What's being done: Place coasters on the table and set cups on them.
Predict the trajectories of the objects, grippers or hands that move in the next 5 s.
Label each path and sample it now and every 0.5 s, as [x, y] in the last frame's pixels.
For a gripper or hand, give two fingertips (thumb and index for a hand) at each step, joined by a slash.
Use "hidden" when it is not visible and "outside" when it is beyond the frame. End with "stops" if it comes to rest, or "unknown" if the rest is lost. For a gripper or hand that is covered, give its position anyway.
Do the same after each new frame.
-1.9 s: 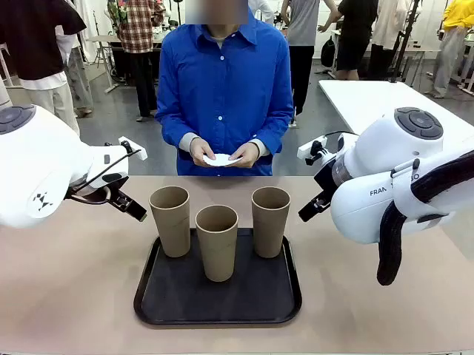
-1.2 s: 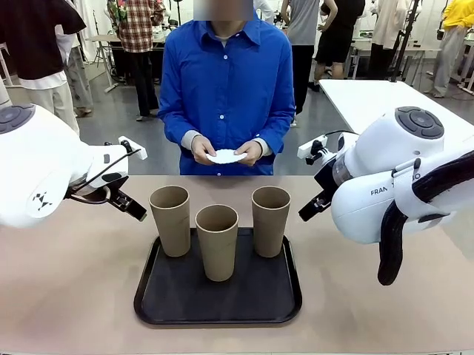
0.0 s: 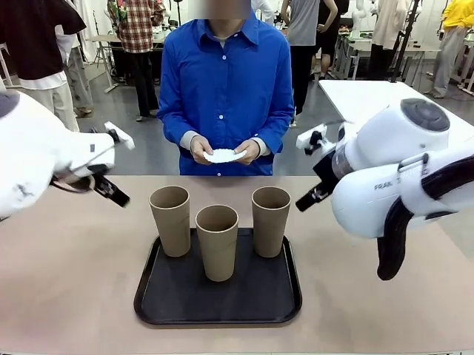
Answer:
white scalloped coaster: [220, 156] [220, 157] [218, 157] [219, 156] [219, 155] [219, 154] [218, 154] [218, 154] [218, 154] [218, 154] [186, 156]
hand on the left: [212, 154]/[211, 160] [212, 154]/[211, 160] [210, 155]/[210, 160] [211, 153]/[211, 159] [211, 152]/[211, 158] [211, 151]/[211, 158] [210, 151]/[210, 158] [210, 152]/[210, 158] [210, 152]/[210, 158] [210, 152]/[210, 158] [179, 154]/[182, 160]
robot's left gripper: [129, 207]/[105, 190] [103, 193]/[79, 172] [86, 206]/[63, 183] [91, 204]/[68, 182] [83, 212]/[60, 189] [42, 240]/[20, 214] [36, 178]/[25, 179] [0, 143]/[11, 172] outside outside outside
robot's right gripper: [326, 193]/[300, 209] [371, 181]/[340, 196] [410, 201]/[378, 214] [405, 194]/[373, 209] [409, 199]/[377, 213] [425, 231]/[392, 237] [441, 229]/[433, 209] [460, 217]/[472, 178] outside stops

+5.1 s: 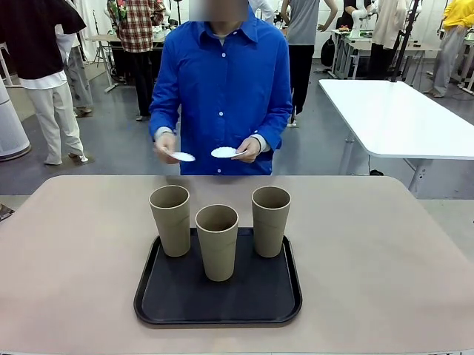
white scalloped coaster: [180, 156] [97, 176] [70, 208] stops
stack of white scalloped coasters: [228, 152] [233, 151] [236, 150] [228, 152] [210, 153] [207, 154] [214, 154] [228, 153] [233, 152] stops
hand on the left: [173, 154]/[176, 160] [93, 171]/[84, 167] [67, 203]/[58, 197] [78, 174]/[73, 172] [201, 146]/[199, 159] [198, 152]/[197, 159] [204, 153]/[203, 158] [218, 151]/[217, 158] [223, 150]/[221, 157] stops
hand on the right: [237, 152]/[233, 158] [241, 150]/[238, 156] [243, 148]/[241, 155] [236, 149]/[234, 156] [218, 152]/[218, 158] [216, 152]/[217, 158] [221, 152]/[223, 158] [237, 150]/[238, 157] [242, 149]/[244, 156] stops
robot's left gripper: outside outside outside outside outside outside outside [30, 170]/[22, 175] [65, 178]/[51, 163] [68, 179]/[61, 164] [79, 182]/[93, 163]

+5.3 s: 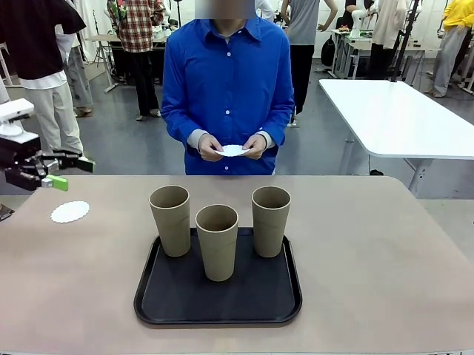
robot's left gripper: [69, 187]/[95, 170] [70, 191]/[97, 175] [74, 193]/[101, 175] [105, 209]/[124, 190] [130, 217]/[147, 199] [141, 234]/[159, 213] [149, 228]/[166, 207] [155, 233]/[172, 212] [158, 237]/[176, 216] [166, 240]/[184, 220] [179, 240]/[191, 227]

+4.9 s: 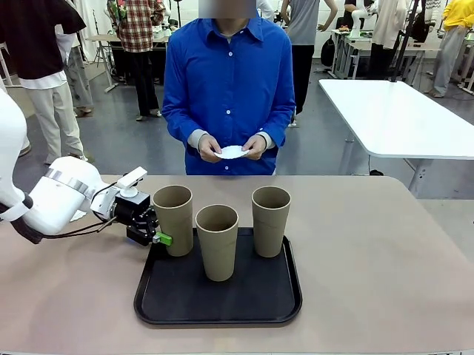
tall tan cup: [175, 220] [173, 213] [171, 207] [166, 168] [160, 150] [98, 127] [40, 123] [27, 133] [24, 136] [27, 146] [43, 168]
robot's left gripper: [177, 241]/[190, 224] [182, 238]/[189, 231] [172, 240]/[191, 221] [163, 188]/[185, 171] [162, 183]/[184, 166] [95, 142]/[112, 129] [43, 144]/[56, 131] [30, 157]/[41, 144] [30, 158]/[41, 145] [34, 162]/[44, 150] [51, 189]/[59, 176]

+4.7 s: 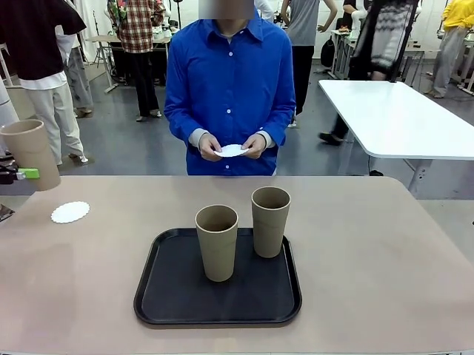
tall tan cup: [32, 154] [51, 178] [57, 180] [59, 184] [59, 186] [59, 187] [58, 188] [58, 188] [56, 190] stops
robot's left gripper: [39, 172]/[49, 159] [58, 196]/[67, 182] [64, 197]/[73, 183] [66, 201]/[74, 188] [66, 204]/[75, 191] [63, 207]/[75, 191] [62, 211]/[75, 195] [61, 212]/[75, 195] [55, 213]/[69, 197] [51, 216]/[67, 200] [48, 215]/[64, 198]

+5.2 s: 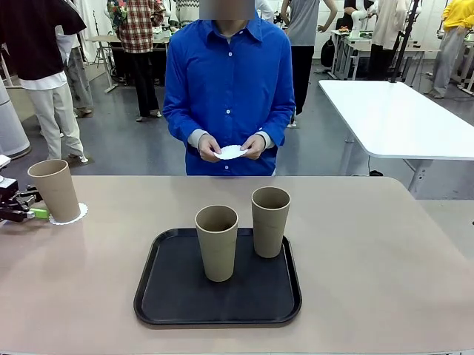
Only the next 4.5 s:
robot's left gripper: [48, 214]/[63, 198] [41, 212]/[56, 196] [23, 204]/[33, 188] [0, 188]/outside [3, 164]/outside [0, 183]/outside outside outside [5, 190]/outside outside

